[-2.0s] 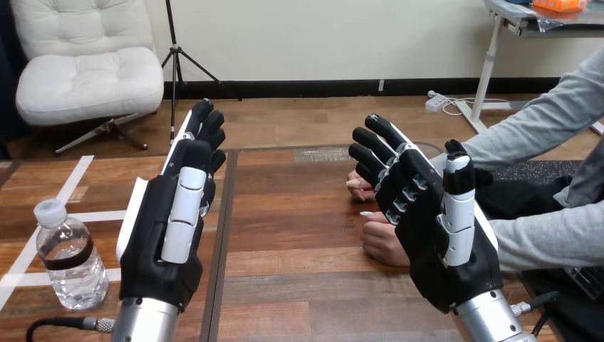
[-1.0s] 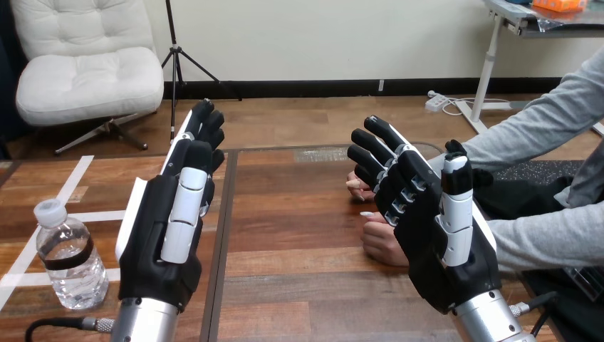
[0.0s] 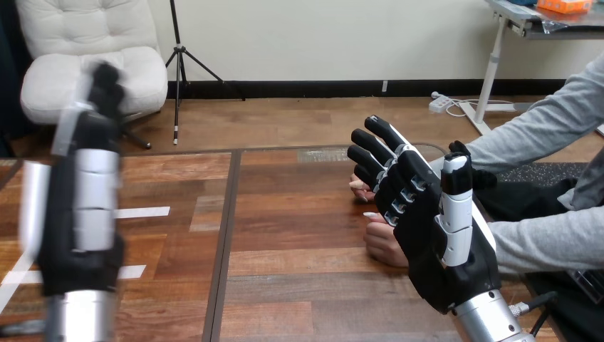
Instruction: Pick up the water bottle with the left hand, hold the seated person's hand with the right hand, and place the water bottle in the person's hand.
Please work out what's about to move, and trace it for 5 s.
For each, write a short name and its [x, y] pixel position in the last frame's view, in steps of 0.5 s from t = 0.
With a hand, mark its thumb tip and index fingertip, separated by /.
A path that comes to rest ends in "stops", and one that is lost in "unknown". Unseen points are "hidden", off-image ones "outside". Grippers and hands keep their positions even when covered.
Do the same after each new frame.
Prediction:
left robot hand: [98, 119]/[103, 63] [21, 102]/[32, 37] [0, 102]/[0, 33] outside outside outside outside outside [46, 165]/[0, 127] [72, 182]/[0, 137] [80, 203]/[0, 150]

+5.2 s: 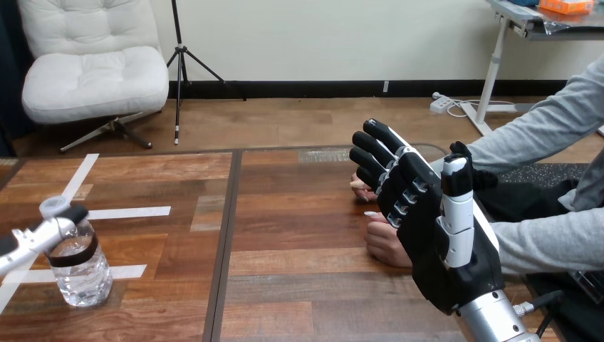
left robot hand: [84, 211]/[0, 156] [97, 230]/[0, 168] [109, 239]/[0, 177] [113, 241]/[10, 189] [112, 244]/[13, 201] [102, 239]/[9, 210] [97, 235]/[4, 213] [99, 234]/[1, 214] [107, 232]/[9, 209] [118, 231]/[21, 204] [125, 230]/[30, 201]

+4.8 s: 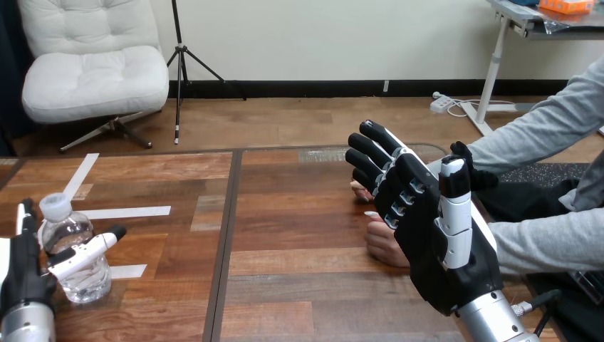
clear plastic water bottle: [74, 251] [75, 248] [77, 244] [76, 242] [70, 241] [63, 240] [69, 242] [71, 242] [67, 239] [64, 236] [62, 231]
left robot hand: [124, 230]/[27, 200] [127, 230]/[35, 203] [130, 230]/[42, 206] [129, 229]/[47, 209] [119, 228]/[48, 211] [110, 227]/[49, 214] [116, 231]/[59, 216] [119, 231]/[62, 216] [117, 230]/[61, 213] [114, 228]/[59, 209] [113, 224]/[58, 203]

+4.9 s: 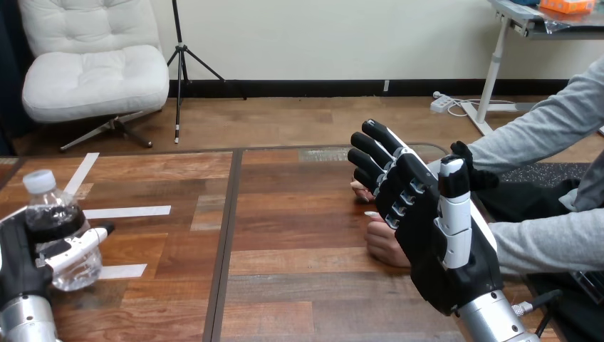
clear plastic water bottle: [61, 233] [64, 221] [69, 217] [81, 219] [92, 216] [103, 212] [109, 208] [115, 202] [118, 199] stops
left robot hand: [112, 227]/[58, 206] [118, 214]/[59, 194] [124, 212]/[61, 189] [137, 214]/[73, 190] [148, 211]/[82, 186] [160, 209]/[91, 181] [167, 206]/[94, 177] [173, 202]/[96, 173] [177, 199]/[97, 171] stops
right robot hand: [452, 159]/[365, 123] [447, 160]/[363, 126] [442, 163]/[362, 130] [428, 176]/[360, 146] [413, 187]/[357, 161] [398, 198]/[355, 176] [394, 191]/[360, 167] [392, 180]/[366, 152] [392, 174]/[373, 144] [394, 175]/[379, 149] [398, 179]/[389, 154]

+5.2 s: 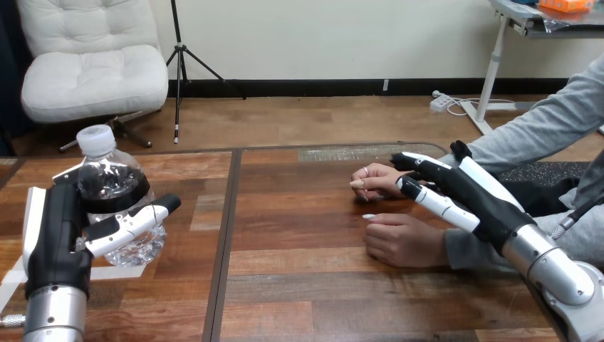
right robot hand: [399, 180]/[394, 157] [406, 184]/[404, 163] [412, 189]/[413, 167] [415, 196]/[419, 172] [419, 205]/[426, 176] [424, 218]/[433, 178] [430, 231]/[441, 180] [438, 248]/[444, 187] [447, 264]/[446, 194] [453, 271]/[446, 197] [458, 275]/[444, 201]

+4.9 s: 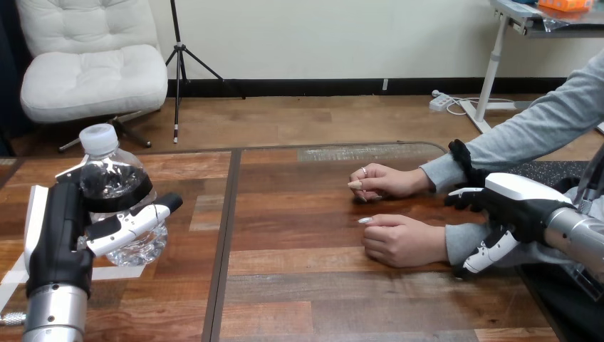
right robot hand: [458, 275]/[444, 200] [459, 275]/[444, 203] [462, 276]/[446, 206] [464, 277]/[449, 214] [461, 284]/[449, 222] [454, 285]/[445, 222] [450, 285]/[440, 220] [447, 284]/[436, 218] [444, 282]/[432, 216] stops
person's left hand: [361, 221]/[365, 231] [360, 221]/[365, 231] [359, 221]/[364, 231] [358, 222]/[364, 231] [357, 222]/[363, 231] [356, 222]/[362, 232] [354, 223]/[360, 233] [353, 224]/[359, 234] stops

